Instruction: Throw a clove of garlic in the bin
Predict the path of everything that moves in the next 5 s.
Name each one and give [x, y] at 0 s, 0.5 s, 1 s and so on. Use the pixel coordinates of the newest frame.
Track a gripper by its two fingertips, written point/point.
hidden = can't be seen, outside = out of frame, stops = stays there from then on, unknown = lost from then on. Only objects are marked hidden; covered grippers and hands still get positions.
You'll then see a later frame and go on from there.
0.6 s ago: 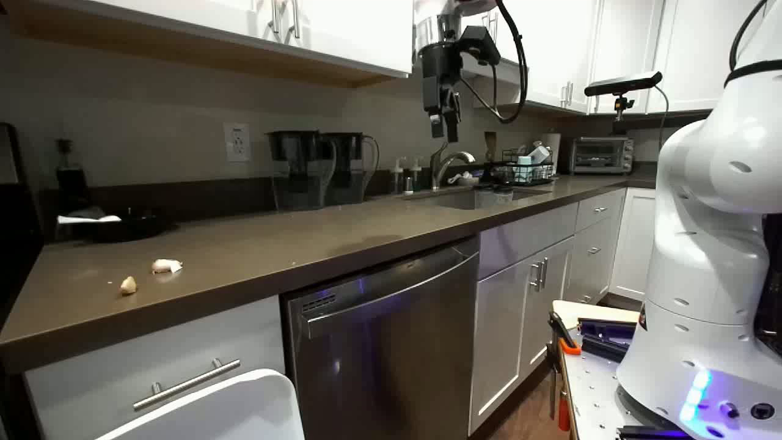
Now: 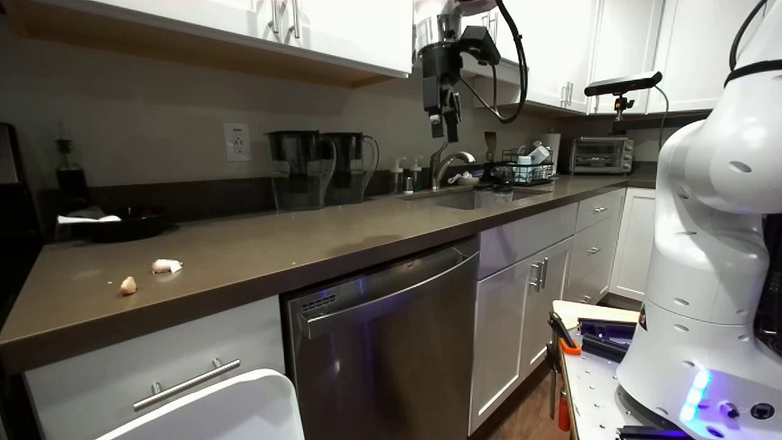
gripper: [454, 143]/[439, 139] [436, 146]/[422, 144] [385, 156]/[375, 162] [329, 163]/[329, 172] [318, 166]/[318, 177] [280, 176]/[281, 187] [232, 205]/[242, 217] [217, 214]/[227, 226] [193, 218]/[201, 233] [166, 234]/[175, 250] [165, 258]/[172, 270]

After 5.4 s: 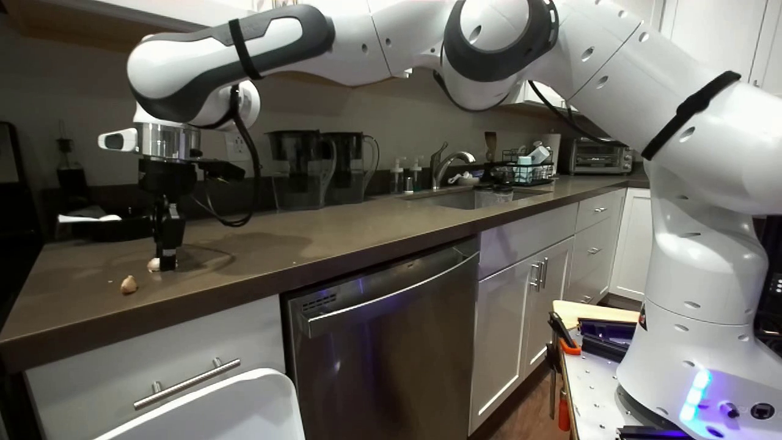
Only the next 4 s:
white garlic clove: [161, 265] [154, 261] [132, 236] [131, 251] [177, 279] [214, 301] hidden hidden hidden
gripper: [165, 265]/[168, 270] [161, 262]/[163, 265] [138, 235]/[141, 237] [138, 252]/[143, 256] [166, 284]/[172, 290] [230, 303]/[238, 310] [249, 327]/[261, 339] [250, 319]/[277, 347] [250, 313]/[282, 345]

